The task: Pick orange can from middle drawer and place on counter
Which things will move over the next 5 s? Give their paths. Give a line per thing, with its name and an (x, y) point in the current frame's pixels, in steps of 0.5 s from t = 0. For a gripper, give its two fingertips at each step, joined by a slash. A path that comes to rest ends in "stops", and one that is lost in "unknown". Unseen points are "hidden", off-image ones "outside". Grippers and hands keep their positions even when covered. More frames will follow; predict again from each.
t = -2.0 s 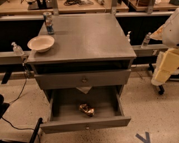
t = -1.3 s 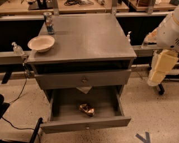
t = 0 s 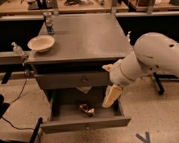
robot gripper: (103, 67)/(105, 106) (102, 75)/(102, 110) (103, 92)/(97, 122) (104, 89)/(94, 117) (105, 87)/(94, 115) (107, 85)/(96, 113) (109, 83)/(98, 111) (109, 83)/(98, 112) (108, 86)/(97, 113) (106, 89)/(96, 115) (107, 93)/(97, 118)

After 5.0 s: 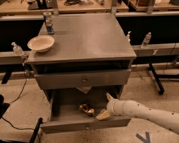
crushed orange can: (87, 110) (87, 110) (87, 110) (87, 110) (87, 110) (87, 110) (87, 110) (87, 110) (88, 108) (90, 105) (91, 102)
robot gripper: (107, 93)/(97, 118) (103, 98)/(97, 118) (102, 100)/(97, 112) (99, 99)/(93, 111) (93, 98)/(88, 111) (90, 100)/(86, 113) (89, 102)/(85, 115) (90, 103)/(87, 115) (91, 103)/(89, 113) (93, 100)/(90, 110) (94, 97)/(92, 108)

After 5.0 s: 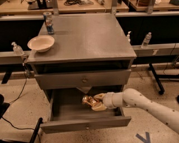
crushed orange can: (91, 102) (98, 98) (107, 101) (106, 99) (107, 90) (108, 81) (107, 70) (99, 58) (91, 47) (83, 43) (81, 42)
robot gripper: (94, 97)/(92, 108) (101, 93)/(100, 106) (109, 94)/(110, 110) (108, 92)/(110, 106) (107, 83)/(112, 97) (107, 73)/(115, 88) (106, 61)/(114, 76) (98, 50)/(106, 64) (91, 39)/(98, 52) (83, 36)/(88, 47) (82, 35)/(86, 47)

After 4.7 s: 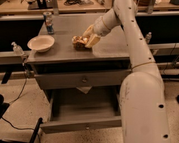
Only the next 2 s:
robot gripper: (83, 36)/(87, 47) (82, 35)/(86, 46) (82, 32)/(87, 48) (82, 28)/(89, 50) (83, 24)/(91, 52)

